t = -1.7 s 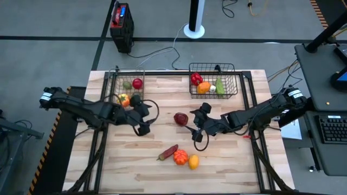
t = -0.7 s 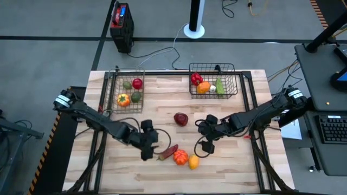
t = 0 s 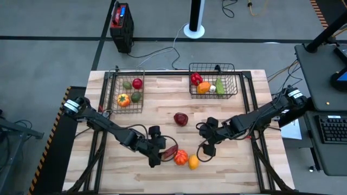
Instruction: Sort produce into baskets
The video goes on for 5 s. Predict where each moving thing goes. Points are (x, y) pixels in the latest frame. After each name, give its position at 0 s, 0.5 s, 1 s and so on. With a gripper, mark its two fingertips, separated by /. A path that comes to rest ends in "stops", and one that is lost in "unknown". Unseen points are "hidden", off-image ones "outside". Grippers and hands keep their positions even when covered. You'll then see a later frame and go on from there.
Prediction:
long dark red pepper: (168, 152) (168, 152) (169, 151) (169, 150) (169, 148) (169, 139) (171, 135) (175, 138) (175, 138) (174, 138) (176, 129)
robot's left gripper: (166, 140)/(166, 152) (167, 140)/(168, 152) (165, 147)/(166, 159) (165, 147)/(166, 157) (165, 149)/(165, 154) (164, 142)/(164, 145) (168, 136)/(168, 140) (170, 137)/(170, 142) (169, 137)/(170, 142) (169, 135)/(170, 142) (163, 125)/(166, 134)
robot's right gripper: (199, 145)/(201, 133) (198, 142)/(200, 129) (195, 149)/(196, 135) (194, 155)/(196, 141) (193, 154)/(195, 141) (189, 147)/(191, 133) (177, 141)/(180, 126) (173, 144)/(176, 128) (173, 144)/(175, 129) (174, 140)/(175, 132) (175, 131)/(177, 124)

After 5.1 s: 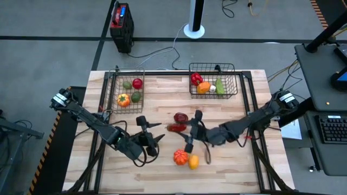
long dark red pepper: (176, 128) (184, 103) hidden hidden hidden hidden hidden hidden (212, 86) stops
white garlic bulb: (213, 89) (213, 89) (213, 89) (213, 89) (213, 89) (213, 89) (211, 90) (210, 92) (208, 93) stops
robot's left gripper: (162, 124)/(165, 134) (157, 124)/(160, 133) (152, 124)/(155, 133) (152, 125)/(155, 134) (152, 124)/(155, 133) (152, 123)/(155, 132) (152, 123)/(155, 132) (152, 123)/(155, 132) (152, 123)/(155, 132) (153, 124)/(156, 133) (157, 121)/(161, 130)
robot's right gripper: (175, 128)/(177, 121) (179, 104)/(182, 98) (194, 85)/(197, 79) (213, 74)/(217, 71) (210, 76)/(215, 72) (211, 76)/(215, 73) (211, 76)/(215, 73) (210, 77)/(216, 73) (209, 77)/(217, 73) (205, 78)/(212, 72) (198, 108)/(202, 99)

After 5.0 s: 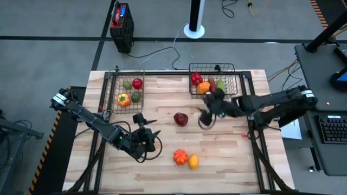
robot's left gripper: (157, 121)/(161, 130) (167, 123)/(167, 133) (173, 116)/(172, 125) (177, 118)/(175, 126) (178, 116)/(176, 124) (178, 116)/(176, 124) (177, 116)/(174, 125) (174, 117)/(171, 126) stops
robot's right gripper: (198, 108)/(202, 99) (199, 127)/(202, 118) (195, 120)/(201, 113) (192, 118)/(198, 113) (190, 115)/(196, 111) (185, 113)/(191, 110) (182, 115)/(187, 111) (180, 116)/(184, 111) stops

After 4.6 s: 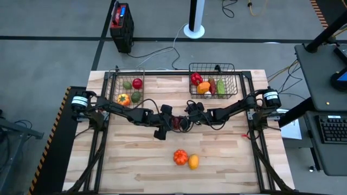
dark red apple: (177, 123) (177, 123) (178, 124) (178, 124) (172, 119) (153, 100) (139, 92) (134, 95) (134, 96) (135, 97) (135, 100)
robot's left gripper: (174, 118)/(171, 128) (174, 117)/(171, 128) (178, 120)/(174, 130) (177, 120)/(175, 130) (173, 119)/(171, 129) (150, 93)/(152, 104) (128, 82)/(133, 92) (130, 91)/(132, 101) (130, 94)/(131, 104) (131, 94)/(131, 103) (134, 95)/(134, 104)

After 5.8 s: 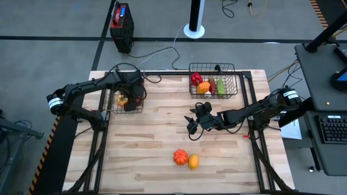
robot's left gripper: (135, 94)/(135, 104) (134, 92)/(135, 102) (136, 88)/(138, 99) (149, 112)/(149, 125) (152, 136)/(152, 150) (159, 145)/(158, 158) (169, 152)/(168, 165) (174, 153)/(172, 166) (174, 156)/(173, 162) (174, 161)/(174, 161) (174, 161)/(174, 161)
robot's right gripper: (185, 116)/(189, 110) (185, 116)/(189, 110) (184, 120)/(188, 113) (187, 139)/(189, 131) (198, 157)/(202, 150) (201, 163)/(206, 158) (194, 158)/(199, 152) (189, 152)/(195, 144) (184, 156)/(191, 146) (182, 157)/(188, 148) (182, 157)/(188, 148)

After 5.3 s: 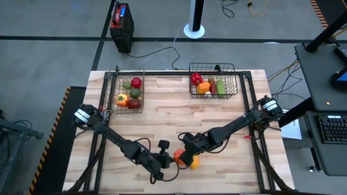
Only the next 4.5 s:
small orange pumpkin: (181, 157) (180, 154) (179, 151) (179, 148) (177, 149) (177, 148) (178, 146) (181, 131) (201, 97) hidden
robot's left gripper: (175, 160)/(175, 160) (177, 161)/(177, 161) (171, 158)/(171, 158) (172, 154)/(172, 154) (172, 153)/(172, 153) (170, 151)/(170, 151) (165, 147)/(165, 147) (158, 139)/(158, 139) (156, 132)/(156, 132) (157, 128)/(157, 128)
robot's right gripper: (182, 157)/(188, 148) (182, 157)/(189, 148) (183, 154)/(189, 145) (178, 152)/(184, 143) (176, 153)/(180, 144) (176, 153)/(180, 144) (177, 151)/(181, 142) (177, 139)/(181, 129) (199, 102)/(208, 95) (212, 80)/(222, 76)

